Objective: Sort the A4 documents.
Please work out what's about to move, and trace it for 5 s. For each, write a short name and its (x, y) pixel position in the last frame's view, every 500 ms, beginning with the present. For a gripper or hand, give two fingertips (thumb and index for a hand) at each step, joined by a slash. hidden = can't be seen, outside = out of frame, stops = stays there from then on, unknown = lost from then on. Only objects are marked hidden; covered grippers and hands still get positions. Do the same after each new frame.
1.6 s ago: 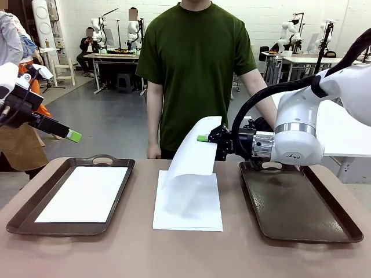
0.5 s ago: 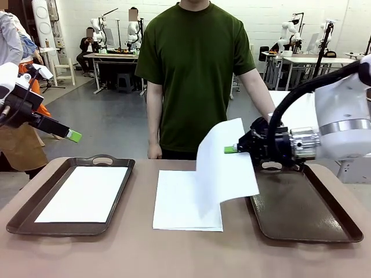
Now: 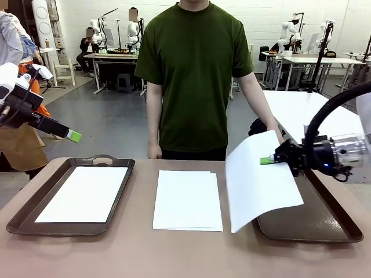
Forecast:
white A4 sheet: (257, 178) (276, 185) (295, 192) (302, 200) (301, 197) (297, 198) (293, 199) (291, 201) (291, 203) (292, 206) (292, 206)
hand on the right: (272, 151)/(291, 159) (272, 151)/(291, 158) (271, 152)/(290, 158) (271, 152)/(291, 159) (272, 152)/(292, 159) (272, 152)/(292, 160) (271, 152)/(291, 160) (271, 152)/(291, 160) (270, 152)/(291, 161) (270, 153)/(290, 162) (247, 147)/(257, 154)
robot's right gripper: (259, 163)/(259, 162) (282, 171)/(282, 171) (296, 174)/(295, 174) (303, 187)/(303, 186) (304, 182)/(304, 182) (296, 185)/(296, 184) (298, 185)/(298, 184) (297, 189)/(296, 189) (307, 192)/(296, 188) (327, 193)/(304, 187) (329, 191)/(304, 185)

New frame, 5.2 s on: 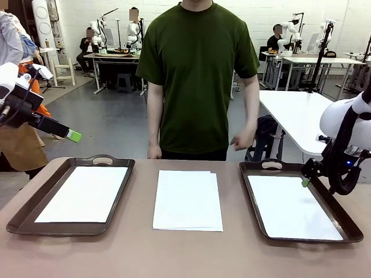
white A4 sheet: (185, 198) (185, 198) (185, 198) (185, 198) (185, 198) (185, 198) (185, 198) (184, 197) (183, 175) (179, 140) (184, 140)
hand on the left: (159, 158)/(155, 159) (159, 158)/(155, 159) (160, 158)/(156, 159) (161, 158)/(156, 159) (162, 157)/(157, 159) (162, 157)/(158, 159) (161, 163)/(157, 167) (161, 166)/(157, 171) (163, 153)/(159, 155) (164, 133)/(158, 136) (165, 130)/(159, 133)
hand on the right: (231, 143)/(235, 149) (227, 157)/(230, 160) (227, 157)/(230, 160) (227, 158)/(230, 160) (224, 156)/(228, 160) (219, 154)/(224, 159) (212, 154)/(218, 166) (207, 154)/(214, 171) (204, 148)/(211, 159) (203, 136)/(199, 132) (203, 134)/(199, 130)
robot's right gripper: (329, 191)/(304, 185) (330, 191)/(305, 185) (330, 191)/(305, 185) (324, 162)/(302, 163) (311, 142)/(300, 152) (311, 135)/(308, 142) (310, 135)/(313, 143) stops

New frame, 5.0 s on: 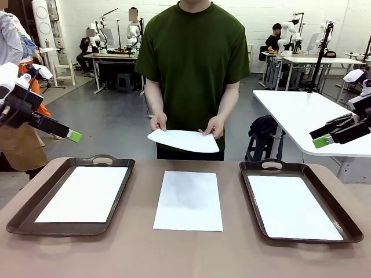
white A4 sheet: (184, 140) (184, 138) (187, 134) (182, 110) (188, 128) (193, 148) (192, 160) (194, 161) (196, 157) (195, 154) (194, 152)
hand on the left: (165, 130)/(159, 133) (168, 131)/(162, 134) (168, 130)/(173, 137) (162, 125)/(168, 131) (162, 131)/(166, 137) (164, 134)/(164, 141) (137, 140)/(124, 148) (121, 142)/(102, 151) (127, 141)/(107, 150) (133, 141)/(111, 151) (133, 141)/(112, 151)
hand on the right: (203, 134)/(199, 130) (206, 136)/(201, 131) (210, 131)/(206, 135) (205, 122)/(200, 127) (203, 131)/(204, 135) (202, 137)/(208, 141) (205, 145)/(204, 141) (210, 146)/(203, 139) (213, 144)/(206, 136) (213, 142)/(207, 135) (211, 140)/(206, 133)
robot's left gripper: (78, 138)/(64, 131) (78, 138)/(64, 131) (78, 138)/(64, 131) (78, 138)/(64, 131) (78, 138)/(64, 131) (78, 138)/(64, 131) (78, 138)/(64, 131) (78, 138)/(64, 131) (78, 138)/(64, 131) (100, 130)/(88, 135) (129, 130)/(120, 144)

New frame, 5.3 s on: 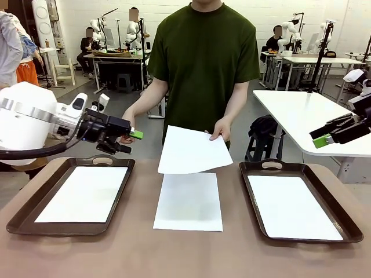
white A4 sheet: (193, 151) (192, 151) (191, 151) (190, 152) (190, 152) (188, 154) (187, 155) (180, 159) (182, 160) (170, 167) (137, 175)
hand on the right: (210, 139)/(205, 131) (209, 139)/(204, 132) (209, 140)/(204, 132) (209, 140)/(204, 132) (209, 140)/(204, 132) (211, 142)/(208, 136) (213, 144)/(212, 140) (219, 157)/(224, 160) (230, 158)/(234, 161) stops
robot's left gripper: (142, 136)/(132, 150) (159, 140)/(151, 156) (169, 138)/(161, 157) (176, 141)/(172, 154) (180, 149)/(179, 153) (179, 149)/(179, 149) (179, 147)/(179, 148) (179, 147)/(179, 148) (179, 147)/(179, 148) (166, 157)/(166, 157) (127, 172)/(127, 173)

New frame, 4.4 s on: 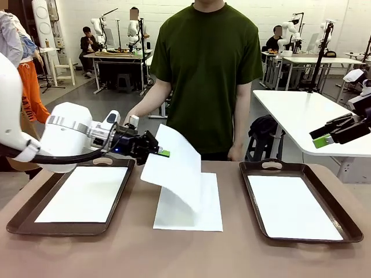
white A4 sheet: (177, 165) (143, 173) (110, 182) (96, 185) (88, 189) (88, 190) (87, 192) stops
hand on the left: (134, 141)/(114, 152) (134, 142)/(114, 151) (135, 142)/(115, 151) (135, 142)/(114, 151) (135, 142)/(114, 151) (145, 146)/(130, 153) (155, 150)/(146, 154) (164, 154)/(160, 156) stops
robot's left gripper: (173, 153)/(173, 153) (135, 171)/(135, 171) (103, 170)/(103, 170) (84, 176)/(84, 176) (80, 182)/(80, 182) (80, 184)/(77, 185) (84, 179)/(70, 183) (83, 174)/(60, 179) stops

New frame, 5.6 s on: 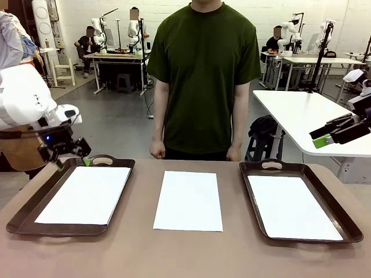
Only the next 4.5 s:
white A4 sheet: (189, 200) (189, 200) (189, 200) (189, 200) (189, 200) (187, 176) (184, 145) (183, 121) (189, 119) (186, 112)
hand on the left: (163, 156)/(159, 159) (162, 157)/(158, 159) (161, 157)/(157, 160) (159, 158)/(157, 163) (157, 159)/(157, 166) (158, 145)/(161, 155) (159, 128)/(167, 141) (160, 115)/(172, 129) (165, 112)/(173, 119) (161, 110)/(170, 118)
hand on the right: (227, 158)/(231, 162) (227, 158)/(231, 162) (226, 158)/(230, 163) (224, 158)/(227, 167) (222, 159)/(224, 170) (219, 146)/(216, 159) (214, 131)/(206, 144) (212, 119)/(200, 132) (216, 118)/(208, 127) (214, 117)/(206, 126)
robot's left gripper: (86, 167)/(62, 171) (88, 138)/(68, 133) (78, 139)/(63, 131) (73, 137)/(58, 131) stops

